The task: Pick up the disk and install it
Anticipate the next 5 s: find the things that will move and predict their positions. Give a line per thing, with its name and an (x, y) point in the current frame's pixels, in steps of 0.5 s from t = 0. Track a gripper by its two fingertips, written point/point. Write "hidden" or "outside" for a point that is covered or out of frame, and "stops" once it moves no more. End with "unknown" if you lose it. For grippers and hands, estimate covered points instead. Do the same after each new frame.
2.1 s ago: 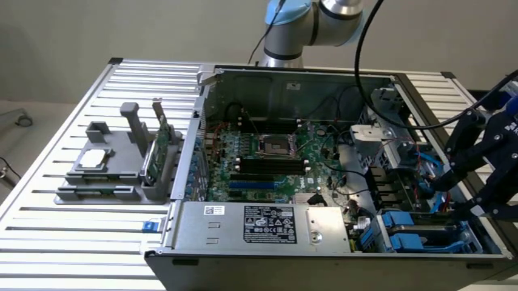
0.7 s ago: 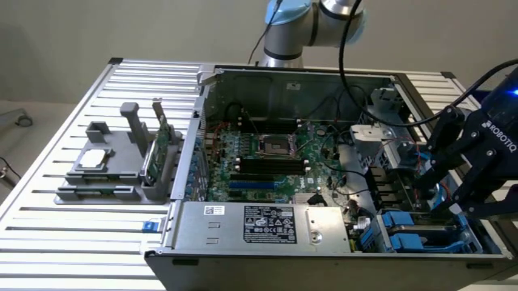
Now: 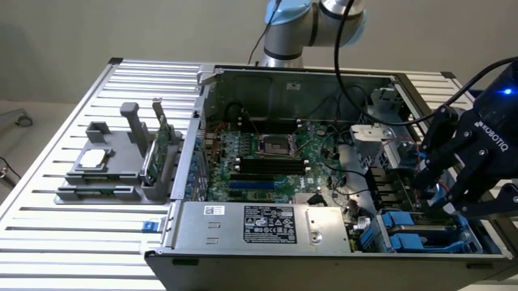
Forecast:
gripper: (432, 215)/(418, 188) (430, 211)/(416, 185) (430, 210)/(416, 184) (430, 210)/(417, 184) (431, 210)/(417, 184) (429, 209)/(416, 184) (428, 208)/(415, 183) (427, 206)/(415, 184) (426, 204)/(416, 185) (424, 200)/(417, 188) (423, 198)/(418, 188)

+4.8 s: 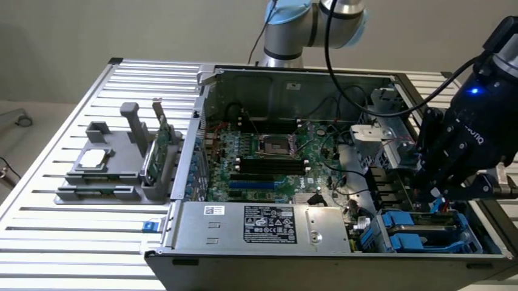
gripper: (424, 200)/(417, 187) (421, 194)/(419, 191) (421, 194)/(419, 190) (421, 194)/(419, 190) (421, 194)/(419, 190) (421, 194)/(419, 190) (423, 196)/(420, 192) (424, 199)/(422, 195) (424, 202)/(422, 198) stops

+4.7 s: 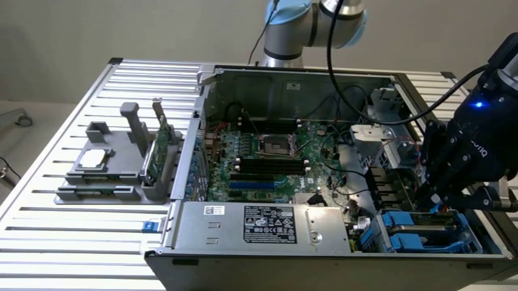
gripper: (424, 204)/(422, 200) (424, 206)/(422, 202) (425, 208)/(423, 204) (425, 209)/(423, 205) (425, 211)/(423, 206) (425, 211)/(423, 207) stops

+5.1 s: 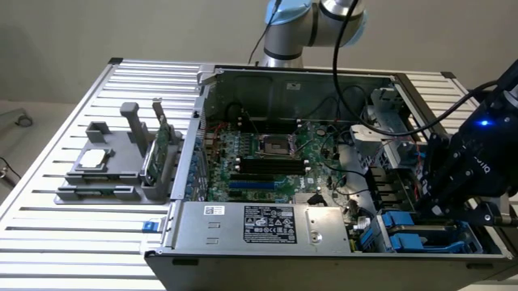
gripper: (424, 215)/(422, 211) (424, 216)/(422, 212) (425, 216)/(422, 212) (425, 216)/(423, 212) (426, 220)/(421, 210) (428, 224)/(419, 206) (428, 225)/(419, 207) (427, 226)/(419, 208) (427, 227)/(418, 209) (424, 228)/(416, 209) (415, 224)/(411, 213)

